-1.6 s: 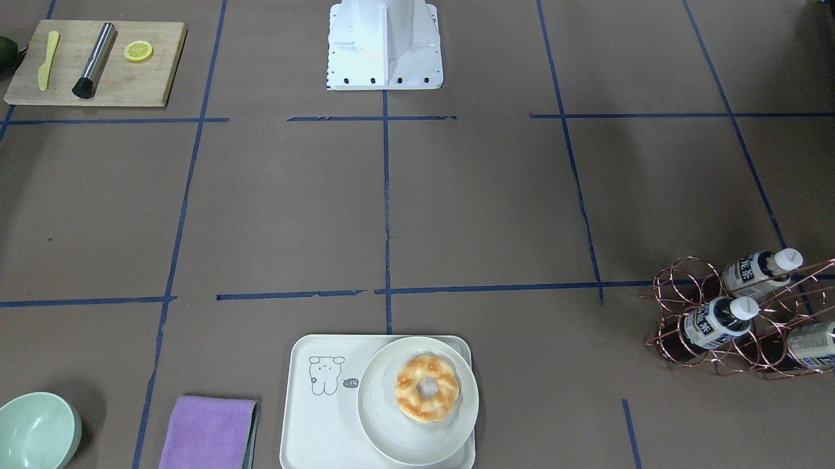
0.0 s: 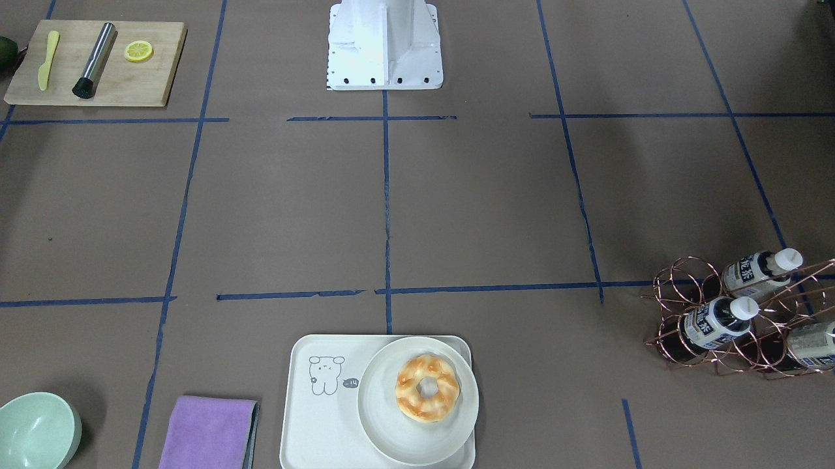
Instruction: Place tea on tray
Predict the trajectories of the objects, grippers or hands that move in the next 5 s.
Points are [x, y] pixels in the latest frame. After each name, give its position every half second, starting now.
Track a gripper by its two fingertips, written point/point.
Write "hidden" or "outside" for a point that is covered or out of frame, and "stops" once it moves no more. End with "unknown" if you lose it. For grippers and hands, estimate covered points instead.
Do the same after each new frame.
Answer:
robot's left gripper: outside outside outside outside outside outside/[834, 173] outside/[791, 217] [830, 243]/[774, 242] [814, 260]/[762, 259] [810, 265]/[765, 265] [796, 268]/[774, 268]

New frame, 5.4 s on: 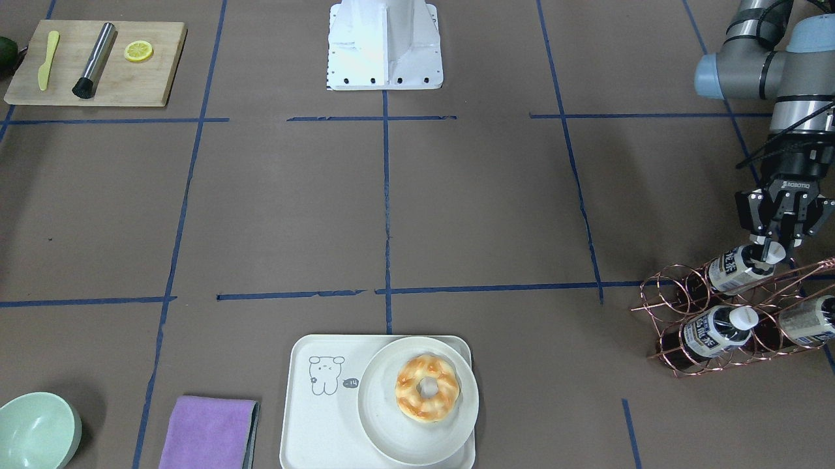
dark tea bottle with white cap: [729, 274] [754, 270] [773, 264] [778, 252] [783, 235] [788, 206] [754, 187] [661, 176] [528, 169] [470, 179] [436, 194]
robot's left gripper: [782, 262]/[762, 261] [794, 259]/[774, 258] outside/[830, 254] outside outside outside outside/[834, 147] [730, 161]/[705, 158] [552, 151]/[529, 148] [453, 174]/[432, 172] [424, 197]/[403, 196]

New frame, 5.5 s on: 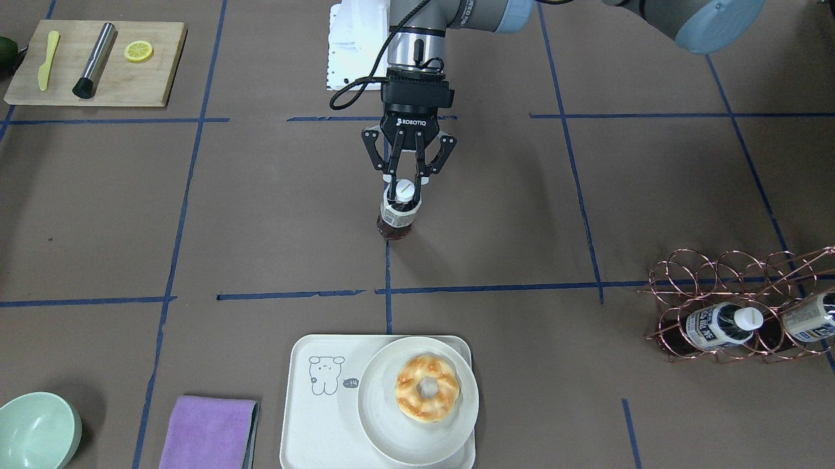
robot's left gripper: [414, 200]/[394, 198] [410, 196]/[390, 194] [409, 193]/[386, 191] [420, 188]/[374, 184] [426, 173]/[369, 166] [468, 158]/[410, 150] [557, 141]/[500, 137] [656, 142]/[596, 139] [766, 144]/[702, 142] outside/[829, 154] outside
robot's right gripper: outside outside outside outside outside outside outside outside [144, 174]/[81, 182] [279, 142]/[216, 150] [379, 129]/[319, 134]

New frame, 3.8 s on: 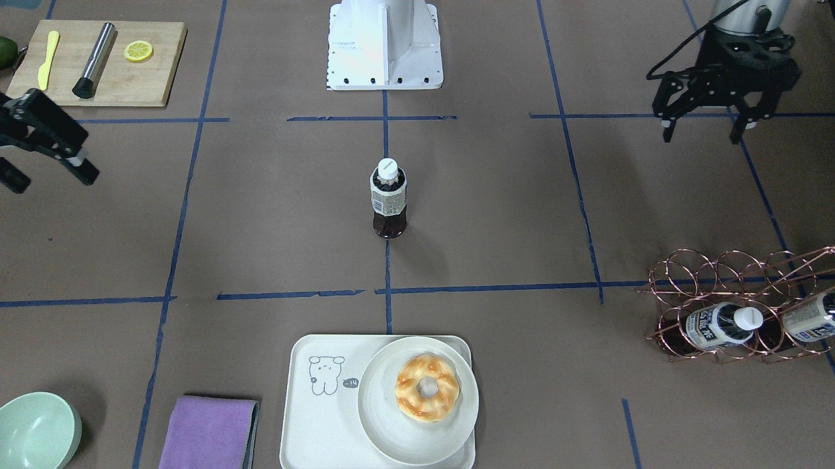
dark tea bottle with white cap: [389, 201] [389, 201] [389, 201] [389, 201] [389, 201] [389, 201] [387, 200] [385, 200] [382, 200] [368, 229] [340, 294]
robot's left gripper: [729, 140]/[667, 139] outside/[788, 152] outside outside outside outside outside outside outside outside outside
robot's right gripper: [93, 181]/[29, 190] [237, 154]/[174, 163] [348, 127]/[287, 133] [416, 134]/[359, 138] [415, 155]/[360, 158] [425, 171]/[371, 172] [420, 175]/[370, 176] [411, 176]/[371, 177] [397, 176]/[374, 177] [378, 182]/[357, 183] [342, 247]/[317, 247]

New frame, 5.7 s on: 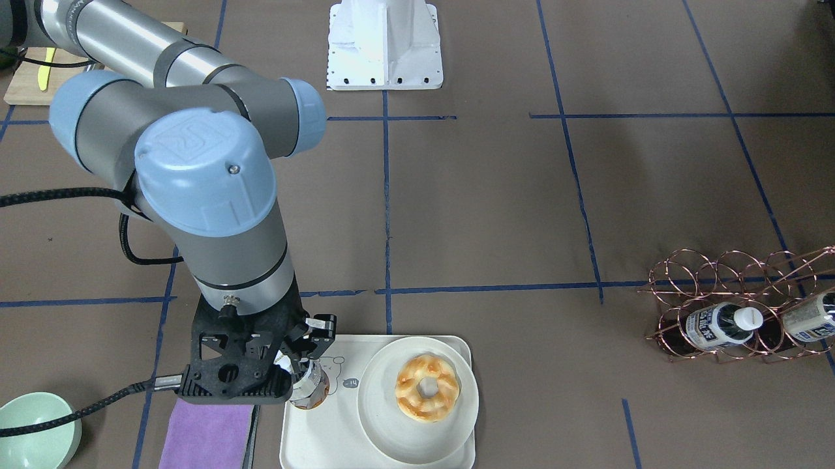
dark tea bottle with white cap: [301, 382] [308, 388] [315, 394] stops
robot's right gripper: [299, 364]/[272, 364] [298, 386]/[272, 386] [311, 385]/[285, 386] [308, 383]/[283, 385] [308, 383]/[283, 385] [311, 382]/[282, 384] [325, 377]/[264, 384] [307, 322]/[231, 333] [205, 227]/[132, 241] [121, 202]/[50, 220] [3, 189]/outside

